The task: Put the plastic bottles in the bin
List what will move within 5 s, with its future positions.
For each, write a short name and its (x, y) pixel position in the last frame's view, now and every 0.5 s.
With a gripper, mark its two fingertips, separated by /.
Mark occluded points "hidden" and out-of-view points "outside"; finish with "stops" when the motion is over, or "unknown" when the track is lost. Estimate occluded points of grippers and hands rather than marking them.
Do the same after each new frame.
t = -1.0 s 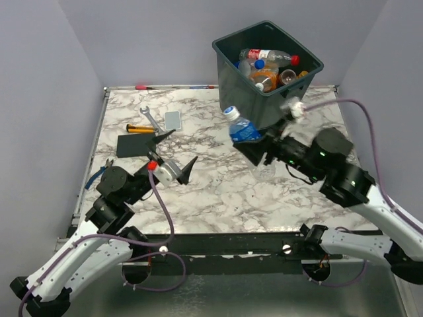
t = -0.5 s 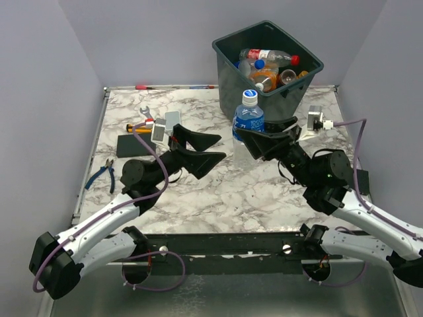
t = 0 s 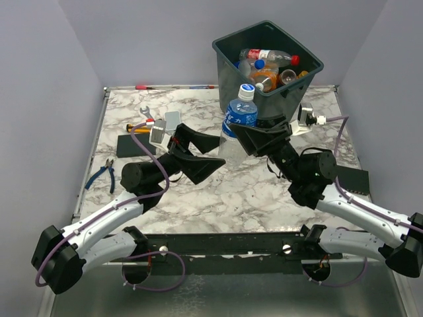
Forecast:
clear plastic bottle with blue label: (237, 126) (231, 127) (229, 130) (228, 141) (225, 152) (220, 154) (241, 110) (253, 80) (261, 58) (266, 41) (261, 51)
robot's left gripper: (224, 138)/(224, 158) (235, 149)/(235, 161) (231, 151)/(232, 162) (219, 153)/(225, 165) (213, 161)/(220, 173) (210, 161)/(217, 173) (201, 151)/(217, 172) (191, 147)/(210, 165) (192, 148)/(211, 165) (195, 149)/(213, 165) (196, 150)/(215, 166)
robot's right gripper: (231, 123)/(233, 116) (225, 126)/(226, 119) (222, 130)/(229, 117) (258, 124)/(272, 109) (231, 124)/(249, 113) (226, 132)/(238, 125) (246, 113)/(252, 111) (353, 13)/(362, 17) (324, 14)/(331, 18) (287, 28)/(292, 31) (283, 30)/(286, 33)

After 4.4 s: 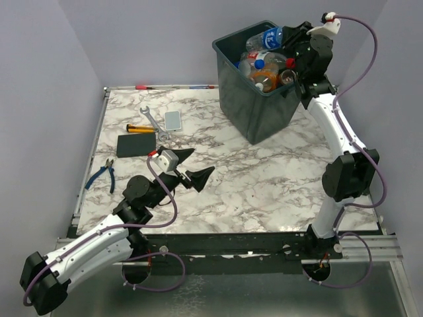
clear plastic bottle with blue label: (267, 40) (262, 49) (258, 58) (256, 62) stops
robot's left gripper: (195, 149)/(213, 165) (196, 150)/(215, 166) (197, 150)/(216, 167) (198, 151)/(216, 167) (190, 148)/(211, 161) (167, 145)/(192, 146) (152, 152)/(176, 147) (142, 161)/(165, 154) (128, 157)/(149, 149) (131, 150)/(153, 146) (131, 151)/(153, 146)
robot's right gripper: (286, 28)/(292, 31) (283, 30)/(286, 33) (270, 43)/(277, 51) (274, 36)/(285, 46) (274, 26)/(291, 29) (271, 100)/(292, 97) (293, 134)/(311, 145) (282, 155)/(299, 165) (282, 157)/(299, 165) (279, 159)/(296, 167) (276, 154)/(294, 162)

